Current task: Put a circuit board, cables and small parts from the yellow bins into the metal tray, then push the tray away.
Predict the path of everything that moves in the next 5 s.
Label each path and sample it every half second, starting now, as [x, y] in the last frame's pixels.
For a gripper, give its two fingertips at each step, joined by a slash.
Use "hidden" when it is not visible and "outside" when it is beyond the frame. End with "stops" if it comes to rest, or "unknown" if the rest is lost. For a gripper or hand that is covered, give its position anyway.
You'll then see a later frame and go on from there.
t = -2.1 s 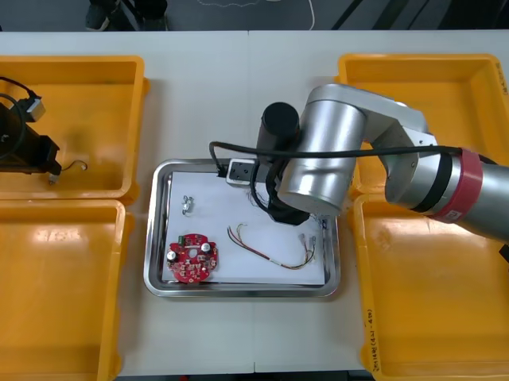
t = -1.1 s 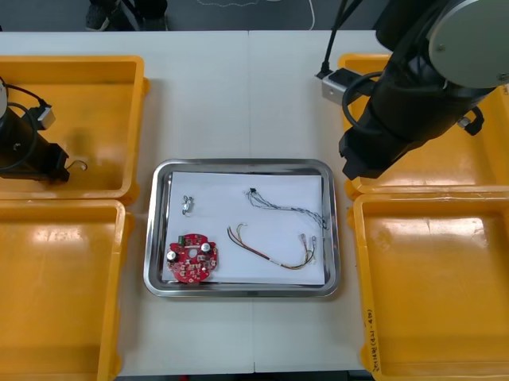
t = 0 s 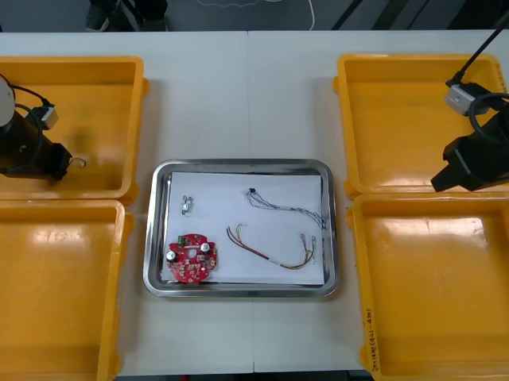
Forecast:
small motor with curved wire: [64, 168] [49, 151] [28, 132] [40, 111] [92, 123] [152, 143] [200, 164] [203, 185] [207, 199] [211, 201] [215, 203]
robot's left gripper: [63, 176]/[58, 175] [49, 156]/[43, 156] [21, 143]/[14, 143] [30, 117]/[23, 116] [87, 122]/[80, 121] [148, 140]/[141, 140] [199, 173]/[193, 171] [205, 194]/[199, 192] [203, 204]/[198, 203] [209, 205]/[204, 204] [219, 208]/[195, 203]
robot's right gripper: [430, 189]/[455, 183] [448, 225]/[474, 221] [475, 235]/[506, 234] [459, 231]/[489, 232] stops

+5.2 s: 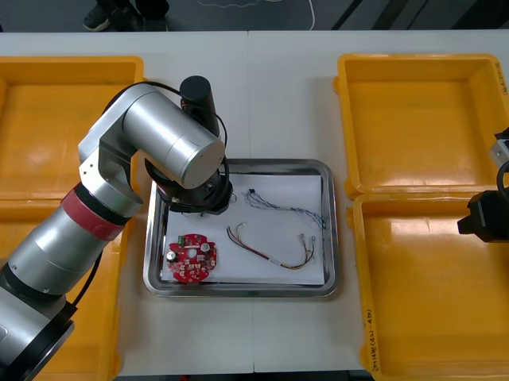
robot's left gripper: [219, 208]/[195, 203] [213, 200]/[188, 195] [207, 172]/[179, 167] [149, 145]/[121, 143] [89, 140]/[59, 141] [36, 139]/[3, 141] [8, 171]/outside outside outside outside outside
robot's right gripper: [455, 231]/[485, 231] [455, 231]/[485, 231] [455, 231]/[485, 231] [455, 231]/[485, 231] [455, 231]/[485, 231] [456, 234]/[486, 235] [462, 230]/[492, 231] [445, 242]/[469, 230] [404, 245]/[424, 226] [339, 244]/[353, 219] [298, 257]/[306, 229]

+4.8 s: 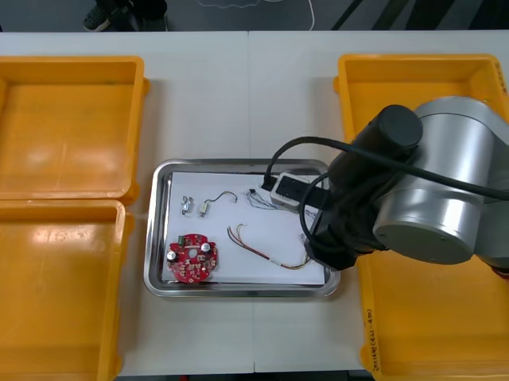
small motor with curved wire: [216, 203] [216, 203] [216, 203] [216, 203] [216, 203] [215, 203] [217, 192] [221, 174] [224, 156] [224, 136] [221, 117]
metal tray lined with paper: [242, 228] [242, 228] [242, 228] [242, 228] [242, 228] [241, 227] [243, 215] [245, 196] [248, 176] [247, 154] [243, 133]
red circuit board: [192, 258] [192, 258] [192, 258] [192, 258] [192, 258] [191, 259] [192, 246] [195, 225] [198, 204] [197, 182] [196, 160]
small silver part: [187, 206] [187, 206] [187, 206] [187, 206] [187, 206] [185, 206] [187, 195] [191, 175] [195, 156] [195, 136] [193, 116]
black and white twisted cable: [285, 208] [285, 208] [285, 208] [285, 208] [285, 208] [284, 207] [284, 196] [286, 178] [288, 160] [286, 139] [282, 119]
red, black and yellow cable: [272, 250] [272, 250] [272, 250] [272, 250] [272, 250] [271, 250] [272, 237] [274, 217] [276, 196] [274, 174] [270, 152]
robot's right gripper: [311, 250]/[323, 224] [285, 269]/[291, 240] [257, 287]/[258, 258] [240, 300]/[239, 271] [240, 309]/[237, 280] [234, 304]/[233, 282] [234, 296]/[234, 286] [239, 278]/[238, 269] [239, 241]/[239, 234] [247, 211]/[248, 204] [238, 191]/[238, 185]

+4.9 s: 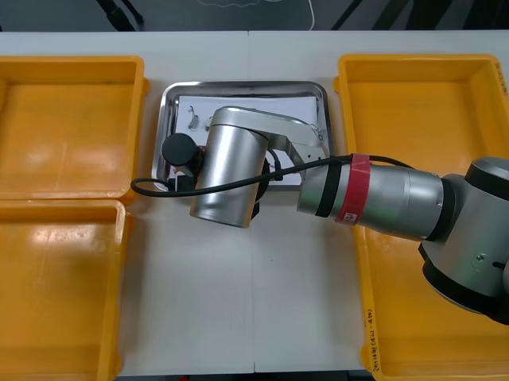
small motor with curved wire: [221, 120] [221, 105] [221, 88] [220, 80] [218, 74] [217, 69] [218, 69] hidden hidden [218, 69] [218, 69]
metal tray lined with paper: [243, 136] [243, 120] [242, 103] [242, 94] [241, 87] [241, 82] stops
red circuit board: [196, 163] [196, 147] [196, 130] [196, 121] [197, 115] [198, 110] stops
small silver part: [193, 119] [194, 104] [194, 87] [193, 79] [192, 73] [192, 69] stops
black and white twisted cable: [282, 122] [281, 107] hidden hidden hidden [275, 71] [276, 71] hidden hidden [276, 71] [276, 71]
red, black and yellow cable: [270, 155] [270, 140] [268, 123] [268, 114] [267, 107] [267, 101] stops
robot's right gripper: [239, 194]/[239, 188] [239, 178]/[238, 171] [235, 158]/[235, 152] [232, 143]/[232, 138] [234, 134]/[233, 129] [237, 132]/[237, 127] [238, 142]/[237, 119] [229, 145]/[229, 120] [250, 148]/[252, 121] [287, 160]/[296, 133] [340, 165]/[357, 143]

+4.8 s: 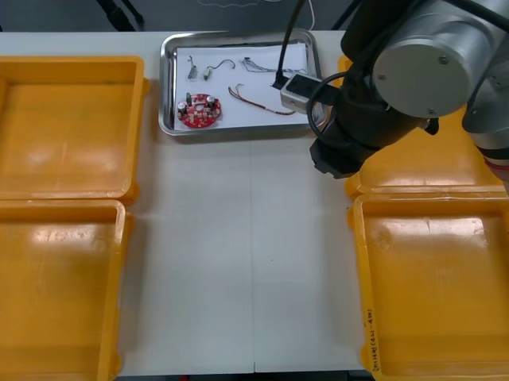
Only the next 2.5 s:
robot's right gripper: [318, 170]/[333, 146] [377, 177]/[395, 157] [427, 201]/[450, 189] [458, 237]/[487, 232] [464, 248]/[495, 247] [457, 236]/[487, 234]

